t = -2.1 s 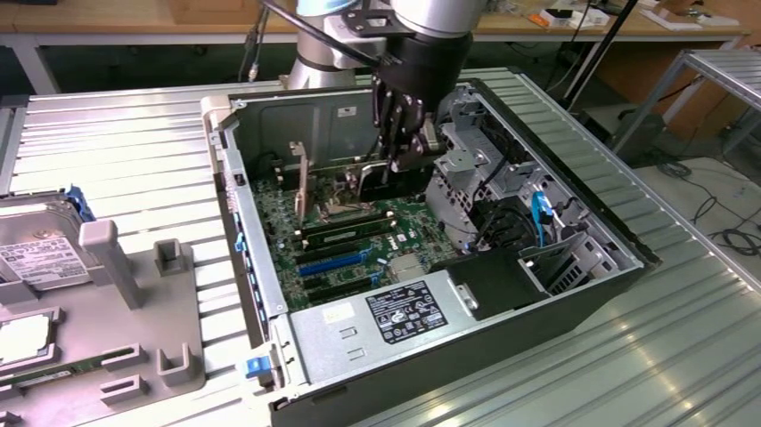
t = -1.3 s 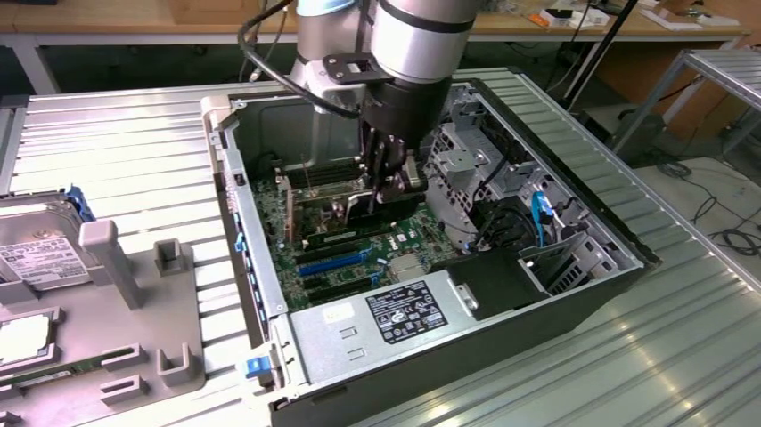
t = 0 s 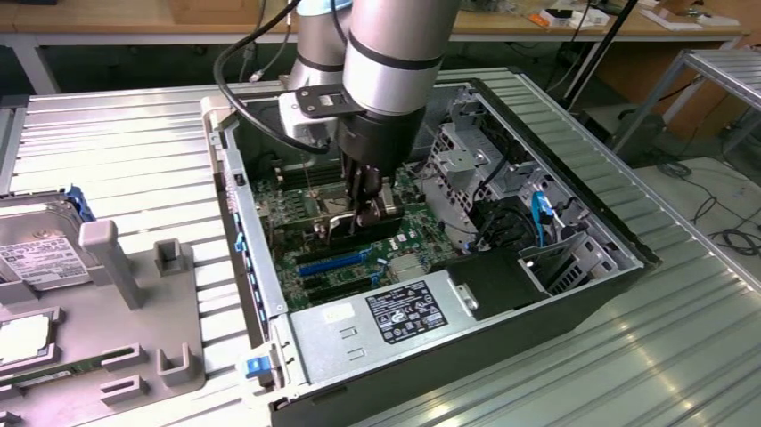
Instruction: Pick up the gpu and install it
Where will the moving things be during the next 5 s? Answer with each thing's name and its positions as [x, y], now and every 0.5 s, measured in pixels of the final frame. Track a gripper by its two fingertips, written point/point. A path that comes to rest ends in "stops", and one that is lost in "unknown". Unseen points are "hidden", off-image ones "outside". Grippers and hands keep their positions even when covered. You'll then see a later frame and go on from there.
gripper: [354, 217]/[358, 228] [354, 216]/[359, 227] [351, 218]/[355, 228] [349, 216]/[354, 227] [348, 223]/[352, 233] [348, 226]/[352, 236] [349, 226]/[353, 236] [350, 225]/[355, 235] [350, 225]/[355, 236] [350, 226]/[355, 237] [345, 230]/[349, 241]

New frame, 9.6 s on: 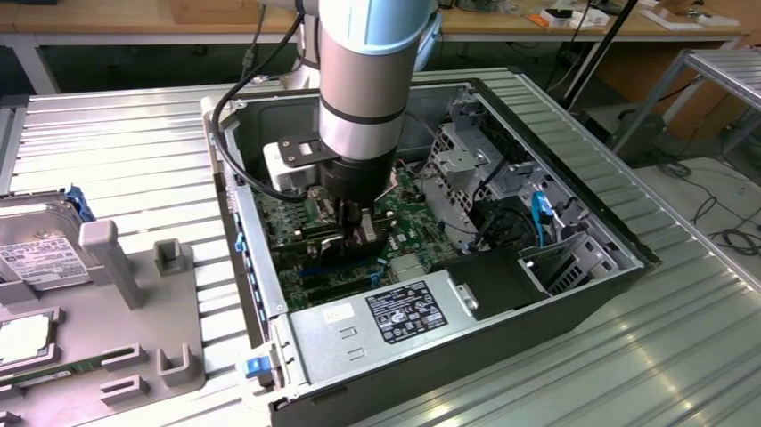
gripper: [344, 239]/[348, 250] [342, 235]/[350, 253] [344, 227]/[352, 246] [345, 222]/[353, 240] [347, 227]/[351, 235] [349, 231]/[349, 231] [349, 231]/[349, 231] [349, 231]/[349, 231] [349, 231]/[349, 231] [344, 233]/[344, 233] [338, 235]/[338, 235]

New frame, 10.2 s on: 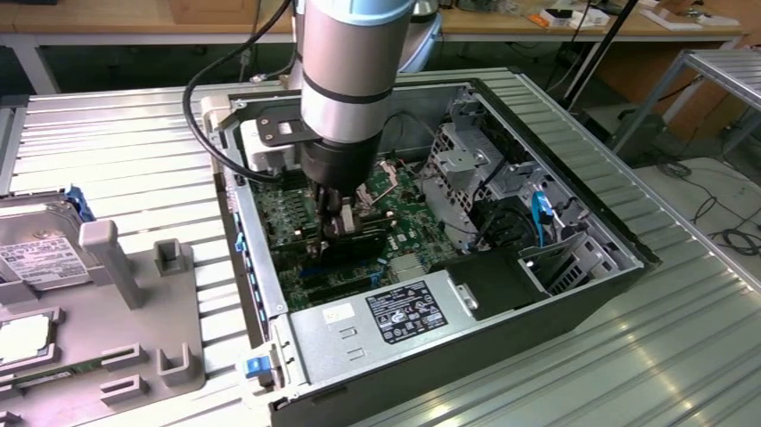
gripper: [327, 235]/[327, 235] [324, 230]/[325, 230] [314, 230]/[314, 231] [296, 233]/[296, 234] [289, 231]/[289, 231] [284, 226]/[284, 227] [280, 221]/[280, 221] [276, 218]/[276, 219] stops

